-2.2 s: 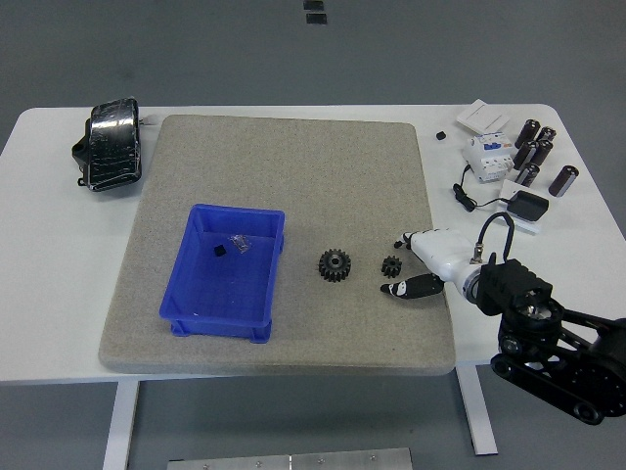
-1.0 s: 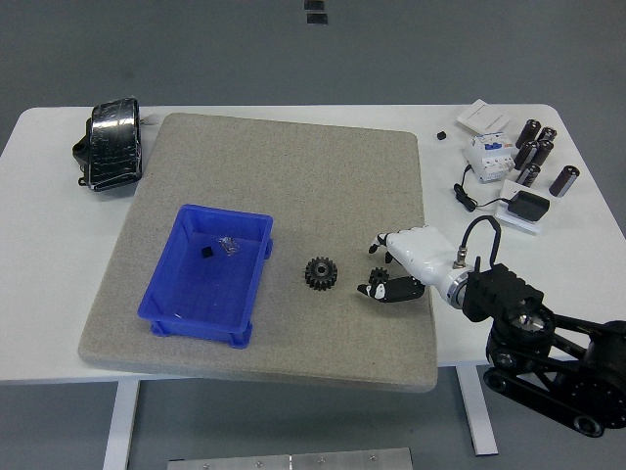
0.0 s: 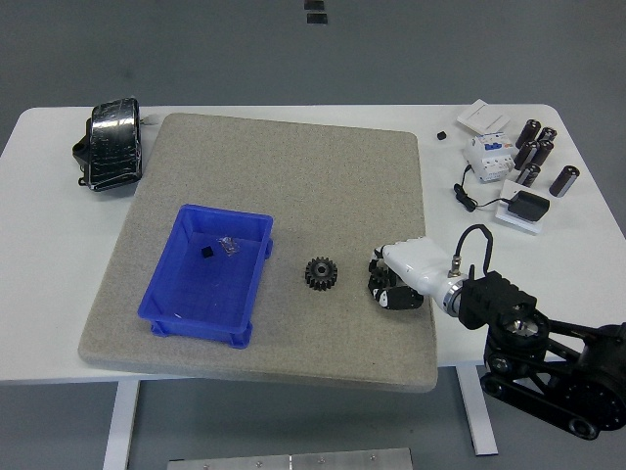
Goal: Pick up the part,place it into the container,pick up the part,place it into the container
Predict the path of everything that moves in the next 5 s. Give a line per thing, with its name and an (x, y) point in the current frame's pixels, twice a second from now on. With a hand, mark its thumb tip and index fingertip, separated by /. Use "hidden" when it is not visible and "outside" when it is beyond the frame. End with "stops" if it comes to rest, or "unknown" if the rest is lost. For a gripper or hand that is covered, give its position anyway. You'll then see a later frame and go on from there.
small black gear: (379, 277) (378, 278) (381, 282) (379, 278) (302, 241) (222, 262) (186, 290) (178, 300) (180, 305) stops
white and black robot hand: (374, 291)/(372, 267) (371, 291)/(370, 269) (370, 294)/(374, 274) (367, 289)/(371, 270) (288, 253)/(291, 234) (213, 278)/(211, 253) (191, 294)/(181, 249) (239, 278)/(230, 220) (321, 253)/(322, 199) (315, 296)/(309, 246) (310, 295)/(306, 249)

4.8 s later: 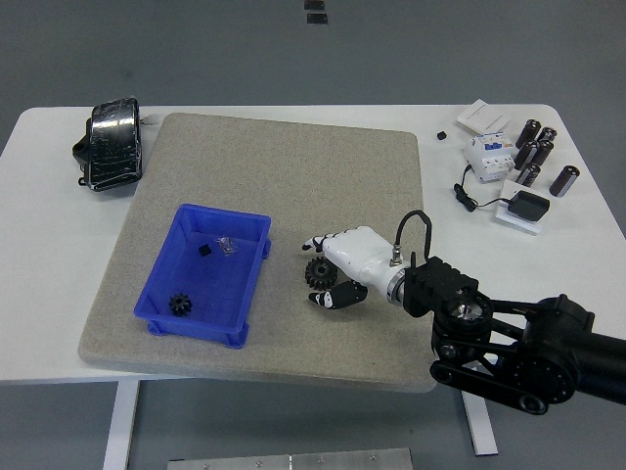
small black gear: (180, 305) (180, 305) (180, 305) (180, 305) (180, 305) (180, 305) (180, 305) (177, 306) (167, 311) stops
large black gear: (321, 273) (321, 273) (323, 278) (324, 277) (321, 276) (256, 233) (196, 268) (200, 285) (193, 296) (198, 305) (199, 306)
white and black robot hand: (310, 296)/(304, 247) (311, 294)/(308, 253) (312, 294)/(315, 263) (313, 292)/(317, 262) (310, 291)/(314, 260) (246, 253)/(249, 215) (185, 291)/(186, 250) (194, 303)/(190, 258) (218, 277)/(210, 212) (277, 222)/(285, 156) (330, 241)/(339, 176)

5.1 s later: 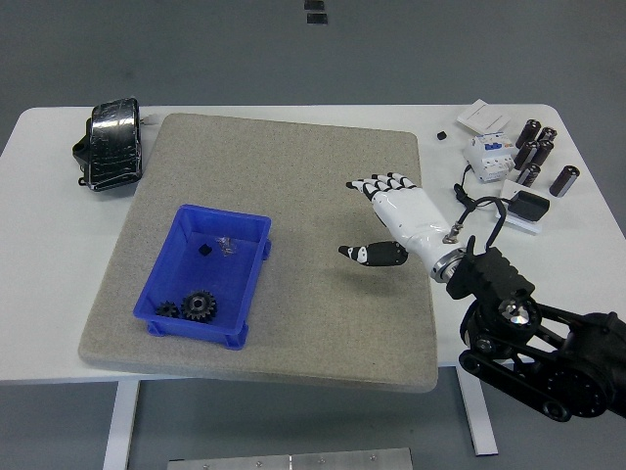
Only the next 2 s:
white and black robot hand: (340, 249)/(348, 184) (348, 285)/(343, 223) (348, 286)/(347, 226) (354, 271)/(355, 212) (360, 258)/(363, 201)

